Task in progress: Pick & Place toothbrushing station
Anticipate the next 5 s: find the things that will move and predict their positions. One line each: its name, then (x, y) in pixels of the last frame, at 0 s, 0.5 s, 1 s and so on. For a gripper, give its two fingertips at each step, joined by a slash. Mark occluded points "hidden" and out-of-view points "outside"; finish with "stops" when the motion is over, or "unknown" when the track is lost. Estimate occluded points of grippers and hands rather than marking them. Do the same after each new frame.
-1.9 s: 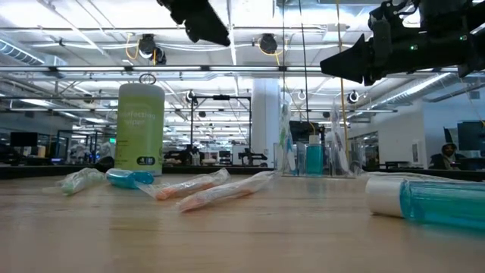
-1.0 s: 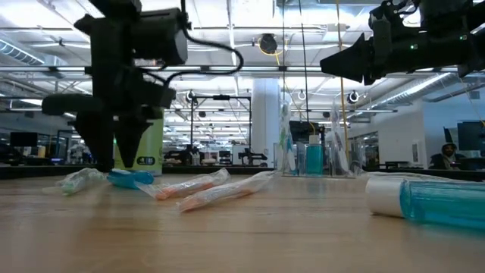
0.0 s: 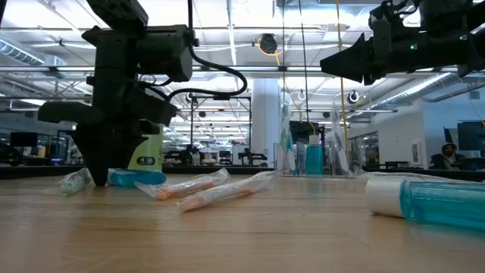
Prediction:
small blue mouthwash bottle: (133, 177) (133, 177) (212, 119) (266, 89) (302, 90) (312, 116) (304, 128) (315, 153) stops
robot's left gripper: (118, 184)/(101, 187) (121, 184)/(106, 187) (206, 123)/(198, 128) (273, 57)/(270, 66) (297, 82)/(292, 91) (309, 99)/(303, 107) (299, 111)/(294, 118) (302, 116)/(292, 127) (305, 88)/(301, 100) (250, 35)/(252, 39) (192, 44)/(192, 42)
robot's right gripper: (321, 64)/(322, 69) (321, 64)/(322, 69) (321, 63)/(322, 68) (339, 112)/(339, 119) (340, 104)/(338, 113) (350, 116)/(347, 126) stops

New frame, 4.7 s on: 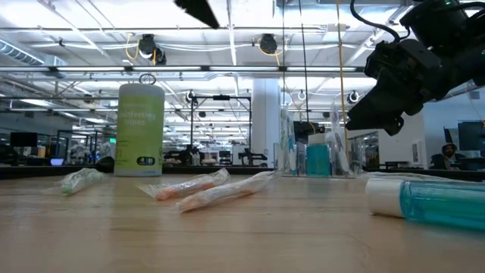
wrapped purple toothbrush: hidden hidden hidden hidden hidden hidden (1, 178) (0, 181) (5, 184) (55, 157) (106, 131)
robot's left gripper: (217, 29)/(218, 29) (169, 69)/(171, 65) (56, 123)/(63, 114) outside outside outside/(16, 167) outside outside/(5, 182) (15, 178)/(30, 177) (95, 156)/(96, 155) (131, 129)/(131, 129)
robot's right gripper: (349, 115)/(347, 125) (349, 115)/(347, 126) (336, 107)/(337, 115) (321, 73)/(324, 83) (320, 64)/(323, 74) (320, 66)/(323, 75) (320, 67)/(323, 76) (320, 68)/(323, 78) (320, 67)/(322, 77) (323, 72)/(323, 83) (335, 84)/(333, 97)

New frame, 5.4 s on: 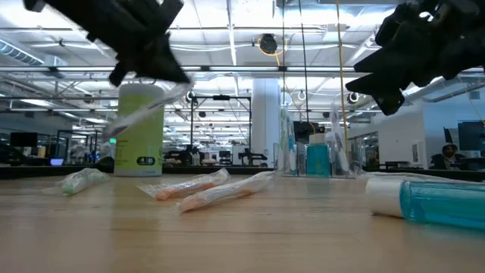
wrapped purple toothbrush: (147, 110) (179, 77) (211, 43) (219, 32) (219, 42) (217, 54) (221, 64) (251, 75) (317, 79) (338, 94) (348, 111)
robot's left gripper: (190, 81)/(190, 81) (220, 33)/(220, 32) (244, 5)/(244, 4) outside outside outside (248, 12)/(249, 2) (245, 29)/(249, 7) (244, 33)/(248, 12) (231, 85)/(241, 68) (220, 111)/(232, 97)
robot's right gripper: (355, 69)/(348, 86) (335, 42)/(328, 61) (278, 44)/(277, 61) (246, 15)/(244, 36) (243, 11)/(242, 28) (243, 18)/(242, 19) (242, 30)/(242, 31) (263, 50)/(263, 51) (328, 50)/(328, 50) (362, 83)/(362, 84) (355, 76)/(355, 76)

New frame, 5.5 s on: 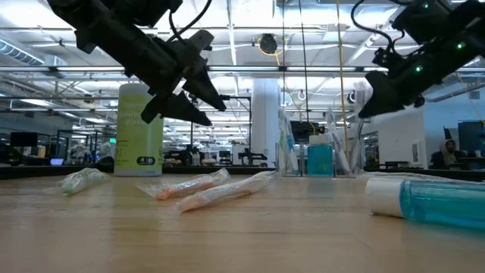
wrapped orange toothbrush: (189, 186) (189, 186) (189, 186) (189, 187) (209, 174) (266, 77) (280, 78) (290, 118) (288, 139) (289, 139) (292, 139)
robot's left gripper: (212, 122)/(225, 108) (206, 130)/(220, 115) (215, 171)/(232, 157) (213, 185)/(226, 176) (243, 155)/(243, 154) (268, 47)/(269, 46) (282, 46)/(282, 46) (294, 87)/(294, 87) (289, 118)/(289, 118) (284, 110)/(291, 112) (269, 69)/(282, 71)
robot's right gripper: (361, 116)/(362, 116) (358, 120)/(361, 120) (358, 111)/(366, 110) (356, 96)/(366, 94) (351, 90)/(359, 90) (357, 85)/(363, 85) (356, 83)/(362, 83) (356, 84)/(362, 84) (344, 88)/(347, 91) (348, 91)/(354, 90) (354, 79)/(368, 74)

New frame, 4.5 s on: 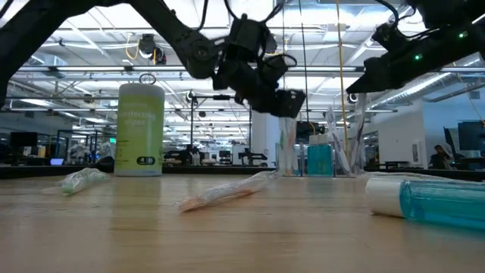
wrapped red and white toothbrush: (406, 178) (406, 178) (406, 178) (406, 178) (406, 178) (405, 178) (396, 173) (363, 137) (326, 93) (331, 103) (332, 108)
robot's left gripper: (284, 110)/(291, 112) (269, 69)/(282, 71) (214, 20)/(224, 14) (189, 31)/(197, 25) (188, 44)/(195, 37) (191, 41)/(197, 34) stops
robot's right gripper: (348, 91)/(354, 90) (354, 79)/(368, 74) (339, 27)/(345, 34) (317, 10)/(317, 15) (365, 112)/(369, 118) (382, 182)/(389, 182) (379, 181)/(379, 181) (329, 108)/(329, 108) (319, 78)/(319, 78) (326, 86)/(326, 86) (324, 88)/(324, 88)

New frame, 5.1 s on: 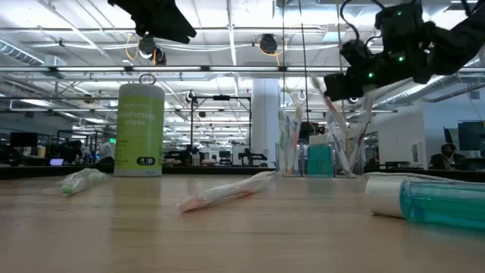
wrapped red and white toothbrush: (332, 109) (334, 127) (336, 118) (337, 115) (338, 112) (339, 108) (321, 128) stops
robot's right gripper: (325, 94)/(325, 94) (328, 112)/(328, 112) (331, 104)/(331, 104) (344, 118)/(344, 118) (341, 115)/(343, 114) (335, 85)/(341, 86) (320, 73)/(326, 74) (334, 56)/(333, 60) (383, 116)/(383, 119) (362, 104)/(365, 104) (353, 98)/(353, 98)

